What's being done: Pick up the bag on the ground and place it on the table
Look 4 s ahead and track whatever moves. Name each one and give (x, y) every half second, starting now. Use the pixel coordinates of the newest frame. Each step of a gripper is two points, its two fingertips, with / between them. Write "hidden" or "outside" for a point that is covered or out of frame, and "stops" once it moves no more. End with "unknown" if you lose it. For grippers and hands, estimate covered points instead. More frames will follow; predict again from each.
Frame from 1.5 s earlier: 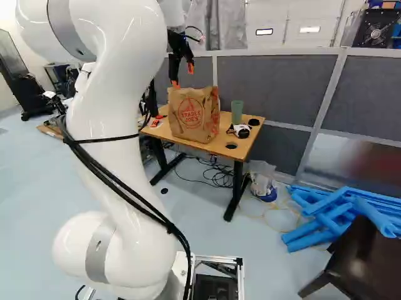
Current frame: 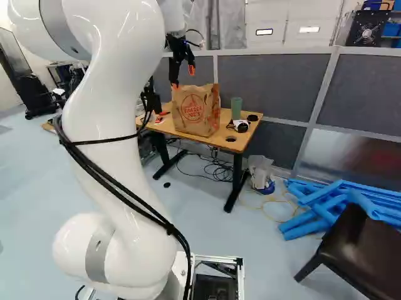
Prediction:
black two-finger gripper with orange tips: (175, 89)/(192, 75) (175, 93)/(194, 79) (175, 100)/(197, 85) (175, 106)/(199, 90) (175, 112)/(202, 97) (174, 118)/(204, 109) (169, 125)/(204, 124) (166, 130)/(203, 134) (164, 133)/(203, 141)

